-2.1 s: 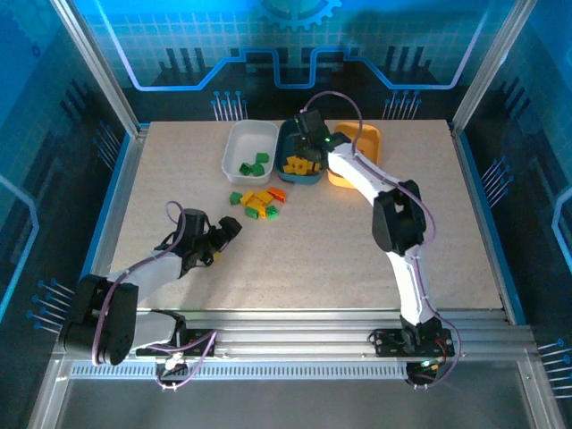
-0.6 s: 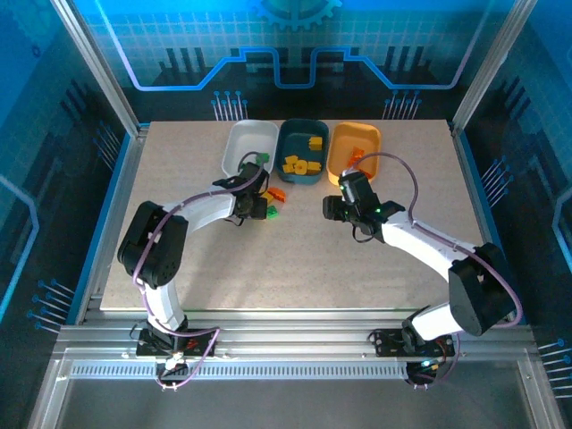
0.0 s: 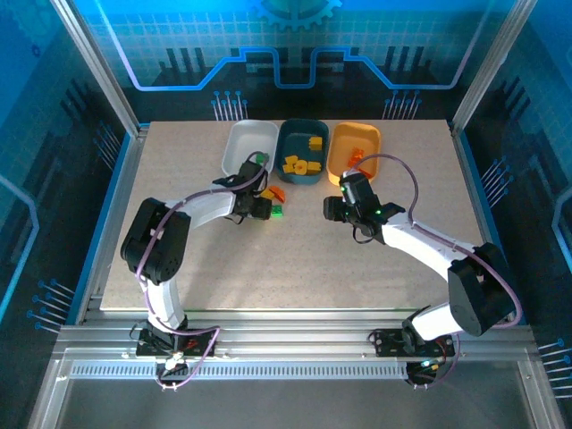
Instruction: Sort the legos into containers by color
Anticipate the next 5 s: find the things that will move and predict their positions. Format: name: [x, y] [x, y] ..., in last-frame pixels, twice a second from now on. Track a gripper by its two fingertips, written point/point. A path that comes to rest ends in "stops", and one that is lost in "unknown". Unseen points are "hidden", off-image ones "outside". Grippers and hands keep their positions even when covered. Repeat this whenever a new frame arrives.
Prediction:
green lego brick: hidden hidden hidden [251, 214] hidden hidden [249, 156] stops
robot's left gripper: [245, 208]/[264, 212] [242, 213]/[264, 216] [244, 216]/[263, 218] [246, 211]/[260, 212] [243, 210]/[255, 210] [241, 140]/[253, 138] [242, 154]/[262, 150] [237, 182]/[259, 179] [208, 225]/[229, 211] stops
robot's right gripper: [330, 205]/[349, 204] [330, 205]/[349, 204] [330, 205]/[349, 205] [330, 205]/[349, 205] [330, 205]/[349, 205] [330, 209]/[349, 209] [330, 209]/[349, 209] [327, 210]/[347, 209] [275, 219]/[296, 212] [272, 219]/[291, 213] [276, 214]/[286, 211]

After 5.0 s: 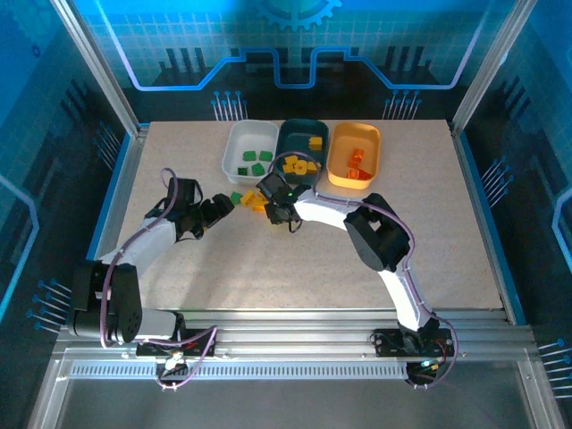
robot's left gripper: [210, 223]/[229, 207] [218, 233]/[234, 216] [220, 241]/[236, 224] [221, 235]/[237, 218] [215, 230]/[232, 210] [204, 238]/[223, 216] [203, 238]/[221, 216] [203, 238]/[221, 216] [212, 239]/[230, 219] [225, 205]/[245, 196] [237, 195]/[256, 193]
robot's right gripper: [276, 214]/[286, 211] [283, 198]/[293, 195] [260, 167]/[269, 164] [256, 166]/[272, 160] [269, 196]/[293, 190] [249, 207]/[278, 205] [254, 206]/[278, 204] [259, 207]/[278, 205] [267, 197]/[286, 195] [296, 152]/[314, 151] [295, 157]/[317, 155]

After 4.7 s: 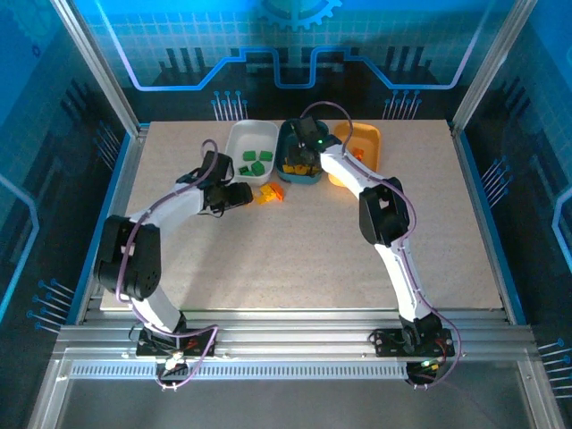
yellow lego brick: [248, 197] [248, 197] [248, 197] hidden hidden hidden hidden hidden hidden hidden [293, 141]
small yellow lego brick: [261, 199] [261, 199] [261, 199] [266, 213] [272, 212] stops
robot's left gripper: [228, 203]/[247, 198] [239, 196]/[258, 196] [244, 189]/[262, 190] [253, 204]/[270, 206] [255, 207]/[267, 208] [256, 201]/[262, 201] [292, 152]/[298, 151] [300, 158]/[309, 157] [288, 157]/[311, 154] [261, 201]/[280, 202] [266, 206]/[279, 208]
robot's right gripper: [294, 157]/[314, 156] [300, 158]/[324, 156] [309, 183]/[333, 181] [313, 187]/[336, 185] [317, 188]/[341, 187] [329, 196]/[353, 195] [344, 218]/[367, 219] stops

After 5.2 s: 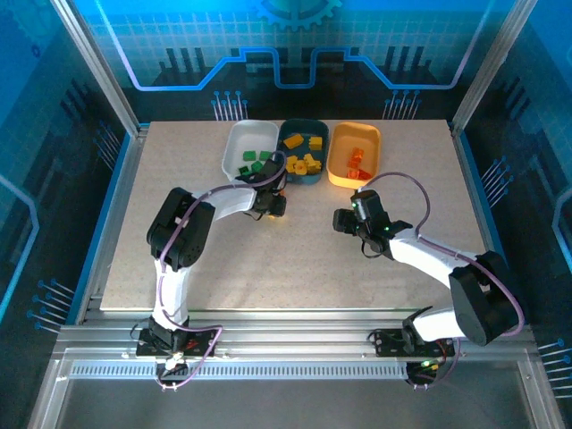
orange lego brick: [277, 191] [277, 191] [277, 191] [277, 191] [277, 191] [277, 191] [277, 191] hidden hidden [290, 190] [321, 161]
robot's left gripper: [268, 207]/[279, 209] [272, 210]/[279, 212] [300, 145]/[307, 146] [288, 160]/[306, 158] [265, 170]/[282, 167] [222, 212]/[247, 198] [209, 225]/[232, 209] [208, 226]/[230, 210] [207, 226]/[230, 210] [214, 232]/[236, 216] [246, 223]/[270, 211]
robot's right gripper: [340, 216]/[363, 219] [340, 216]/[363, 219] [340, 217]/[362, 219] [339, 217]/[361, 219] [337, 218]/[359, 220] [303, 207]/[321, 204] [278, 199]/[292, 196] [276, 194]/[288, 192] [277, 193]/[284, 192] [287, 202]/[293, 200] [360, 160]/[367, 161]

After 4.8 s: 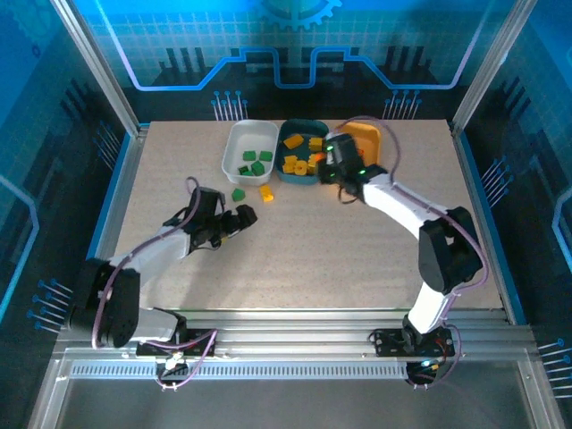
yellow lego brick: [265, 193] [265, 193] hidden hidden hidden hidden hidden hidden hidden [299, 167] [299, 167]
orange lego brick: [321, 161] hidden [366, 162] stops
robot's left gripper: [230, 233]/[253, 219] [256, 214]/[279, 203] [253, 205]/[276, 197] [257, 200]/[277, 196] [259, 199]/[269, 198] [263, 202]/[272, 203] [280, 185]/[289, 185] [314, 162]/[323, 163] [298, 160]/[319, 159] [264, 167]/[293, 166] [225, 201]/[252, 198]
robot's right gripper: [322, 168]/[329, 168] [364, 164]/[371, 166] [363, 165]/[378, 168] [350, 197]/[365, 199] [343, 207]/[357, 209] [345, 205]/[358, 206] [347, 205]/[360, 207] [357, 206]/[369, 210] [357, 205]/[371, 209] [356, 206]/[370, 210] [350, 209]/[366, 212]

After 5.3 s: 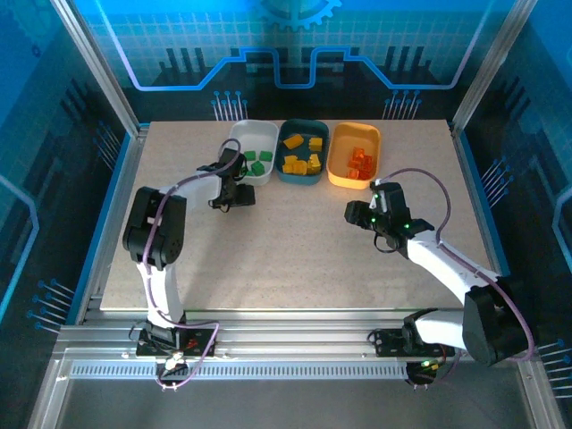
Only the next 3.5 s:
robot's left gripper: [225, 202]/[247, 200] [232, 196]/[246, 194] [234, 190]/[245, 189] [248, 156]/[264, 154] [220, 155]/[250, 150] [173, 222]/[205, 216] [176, 212]/[206, 208] [179, 200]/[209, 197]
robot's right gripper: [350, 209]/[366, 212] [350, 210]/[365, 213] [350, 210]/[364, 213] [349, 207]/[364, 209] [350, 191]/[381, 193] [374, 197]/[406, 194] [371, 207]/[401, 204] [371, 204]/[401, 200]

